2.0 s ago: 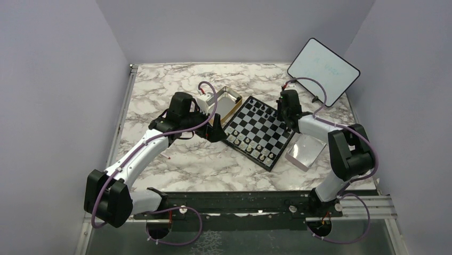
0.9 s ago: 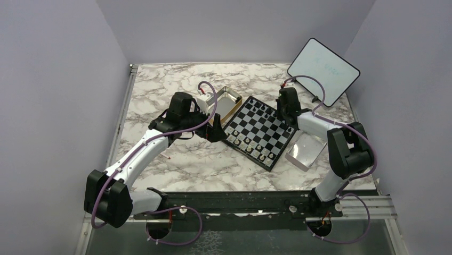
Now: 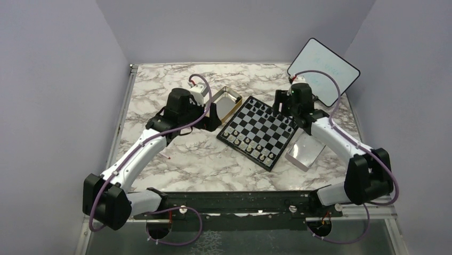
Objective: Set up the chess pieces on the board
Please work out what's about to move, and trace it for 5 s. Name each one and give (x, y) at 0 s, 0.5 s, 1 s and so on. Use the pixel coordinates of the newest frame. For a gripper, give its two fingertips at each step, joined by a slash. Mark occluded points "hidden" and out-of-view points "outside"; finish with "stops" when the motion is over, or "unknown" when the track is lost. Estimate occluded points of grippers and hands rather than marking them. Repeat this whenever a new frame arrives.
robot's left gripper: (205, 117)/(221, 122) (216, 98)/(227, 102) (223, 100)/(232, 103) (226, 101)/(234, 104) (227, 100)/(227, 100) (222, 91)/(228, 94) (197, 104)/(206, 105) (196, 105)/(205, 105) (198, 103)/(206, 103) (194, 112)/(204, 109) (198, 111)/(206, 108)
robot's right gripper: (274, 106)/(290, 106) (271, 115)/(289, 114) (270, 117)/(287, 115) (269, 113)/(286, 111) (269, 112)/(287, 110) (270, 113)/(289, 111) (272, 111)/(290, 111) (269, 114)/(287, 113) (268, 116)/(285, 115) (267, 117)/(283, 115) (266, 117)/(281, 116)

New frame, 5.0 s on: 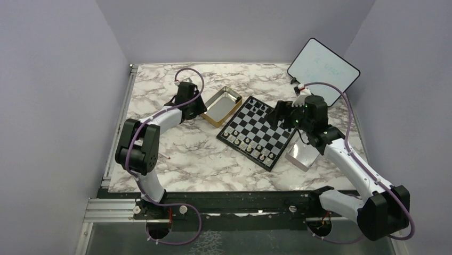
gold metal tin: (222, 106) (218, 112) (211, 114) (207, 109) (206, 109) (206, 110) (206, 111) (206, 111) (206, 112) (193, 111) (189, 119)
black chess piece: (238, 99) (235, 112) (228, 120) (224, 114) (224, 113) (224, 113) (224, 114) (223, 114) (222, 117) (207, 122) (193, 134)
robot's left gripper: (198, 112)/(206, 108) (199, 110)/(200, 109) (186, 97)/(187, 97) (181, 94)/(185, 94) (176, 107)/(185, 101) (192, 116)/(198, 108) (188, 117)/(194, 109) (189, 123)/(194, 114) (190, 125)/(192, 121) (173, 120)/(173, 119) (168, 112)/(168, 112)

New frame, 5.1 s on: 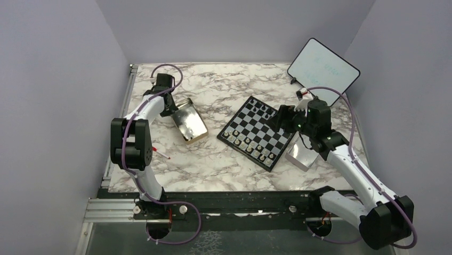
gold metal tin: (189, 121) (190, 130) (193, 128) (195, 126) (195, 122) (194, 118) (192, 122) (191, 124) (191, 124) (190, 124) (195, 121)
black chess piece: (191, 137) (181, 147) (186, 147) (187, 144) (192, 140) (200, 135) (206, 135) (206, 133) (206, 133) (206, 133) (212, 123)
robot's left gripper: (170, 114)/(170, 114) (178, 117)/(178, 117) (184, 112)/(184, 112) (181, 107)/(181, 107) (185, 105)/(185, 105) (174, 112)/(174, 112) (173, 131)/(174, 130) (172, 120)/(178, 114) (185, 99)/(191, 102) (187, 106)/(190, 113) (187, 112)/(188, 113)
robot's right gripper: (267, 121)/(281, 120) (261, 121)/(273, 120) (259, 122)/(271, 121) (257, 124)/(268, 123) (236, 127)/(246, 124) (228, 122)/(239, 118) (234, 124)/(245, 119) (235, 125)/(246, 121) stops

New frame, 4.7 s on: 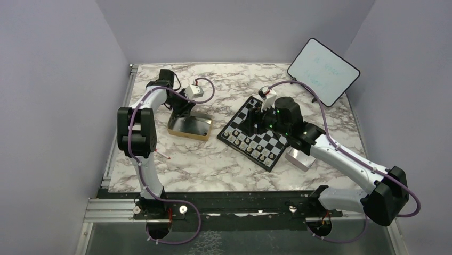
gold metal tin: (190, 125) (198, 119) (200, 115) (201, 111) (204, 106) (207, 101) (205, 106) (203, 111) stops
black chess piece: (206, 133) (216, 116) (216, 108) (217, 100) hidden hidden hidden (201, 98) stops
robot's left gripper: (187, 109)/(190, 115) (186, 111)/(186, 111) (186, 108)/(186, 108) (188, 110)/(188, 110) (195, 107)/(195, 107) (195, 104)/(195, 104) (187, 109)/(187, 109) (189, 118)/(189, 118) (190, 122)/(194, 119) (171, 111)/(186, 100) (161, 123)/(174, 111)
robot's right gripper: (238, 126)/(249, 120) (238, 126)/(249, 120) (232, 123)/(245, 117) (230, 113)/(247, 107) (223, 104)/(234, 101) (216, 99)/(223, 98) (218, 105)/(225, 103) (219, 102)/(226, 100) (218, 100)/(225, 98) (204, 97)/(209, 96) (197, 100)/(201, 98)

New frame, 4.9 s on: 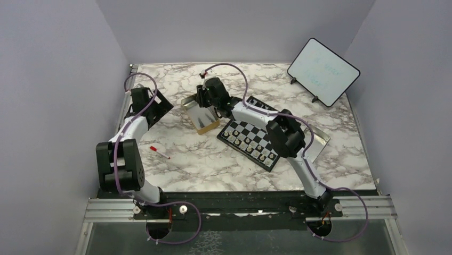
robot's left gripper: (159, 117)/(173, 105) (168, 127)/(181, 116) (165, 126)/(178, 115) (169, 127)/(181, 116) (170, 127)/(181, 117) (170, 126)/(180, 115) (174, 116)/(180, 109) (175, 98)/(180, 91) (185, 94)/(190, 87) (187, 94)/(193, 88) (188, 93)/(193, 86)

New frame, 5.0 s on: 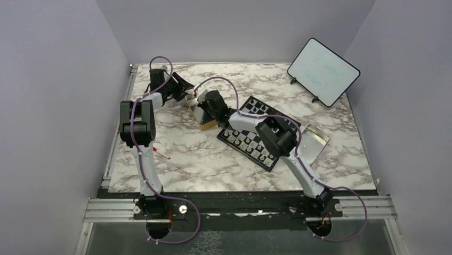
gold metal tin: (204, 109) (206, 108) (208, 106) (209, 106) (210, 106) (211, 106) stops
robot's left gripper: (188, 93)/(193, 86) (191, 96)/(196, 89) (193, 93)/(198, 87) (195, 94)/(200, 87) (195, 94)/(200, 88) (195, 95)/(200, 88) (195, 95)/(200, 89) (195, 95)/(200, 89) (195, 96)/(200, 90) (186, 86)/(192, 81) (192, 97)/(202, 95)
robot's right gripper: (205, 102)/(205, 102) (203, 96)/(206, 93) (205, 98)/(208, 95) (206, 97)/(206, 96) (207, 99)/(207, 99) (205, 94)/(207, 93) (204, 99)/(207, 96) (203, 96)/(204, 96) (207, 98)/(208, 98) (211, 92)/(211, 92) (241, 104)/(242, 104)

